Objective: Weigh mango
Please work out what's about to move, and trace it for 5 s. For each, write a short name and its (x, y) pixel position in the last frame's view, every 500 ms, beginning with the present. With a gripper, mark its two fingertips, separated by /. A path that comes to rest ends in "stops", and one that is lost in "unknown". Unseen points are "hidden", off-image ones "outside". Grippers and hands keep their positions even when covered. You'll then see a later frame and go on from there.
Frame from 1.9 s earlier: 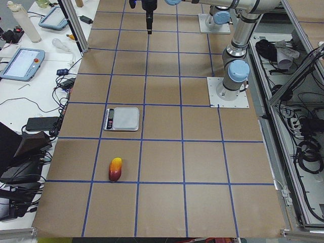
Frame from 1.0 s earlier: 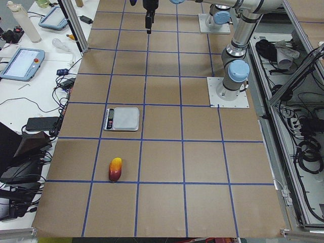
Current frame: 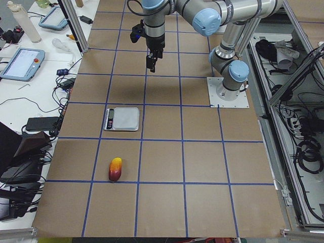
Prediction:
red and yellow mango: (115, 170) (115, 170) (115, 170) (115, 170) (115, 170) (115, 170) (115, 170) (115, 170) (115, 170) (115, 165) (115, 159)
robot's left gripper: (154, 77)/(161, 63) (145, 103)/(157, 91) (134, 136)/(148, 125) (121, 157)/(136, 149) (110, 168)/(127, 163) (107, 170)/(124, 167) (106, 171)/(123, 169) (107, 171)/(123, 169) (109, 171)/(124, 170) (110, 171)/(122, 170) (110, 169)/(121, 169)

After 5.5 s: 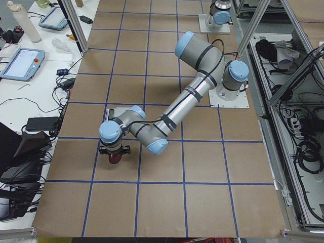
red and yellow mango: (115, 152) (117, 138) (118, 124) (120, 114) stops
robot's left gripper: (112, 151)/(122, 151) (112, 130)/(123, 131) (114, 119)/(123, 119) (116, 117)/(125, 117) (119, 117)/(128, 117) (116, 116)/(130, 116) (117, 108)/(133, 109) (129, 87)/(146, 85) (143, 71)/(158, 65) (146, 60)/(156, 51) (147, 47)/(154, 37)

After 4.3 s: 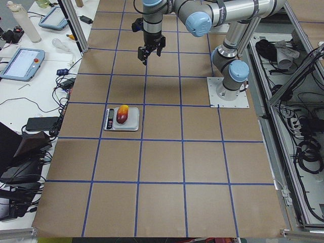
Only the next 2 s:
robot's left gripper: (145, 65)/(158, 57) (146, 52)/(154, 42) (151, 41)/(154, 31) (153, 38)/(153, 28) (151, 37)/(151, 27)

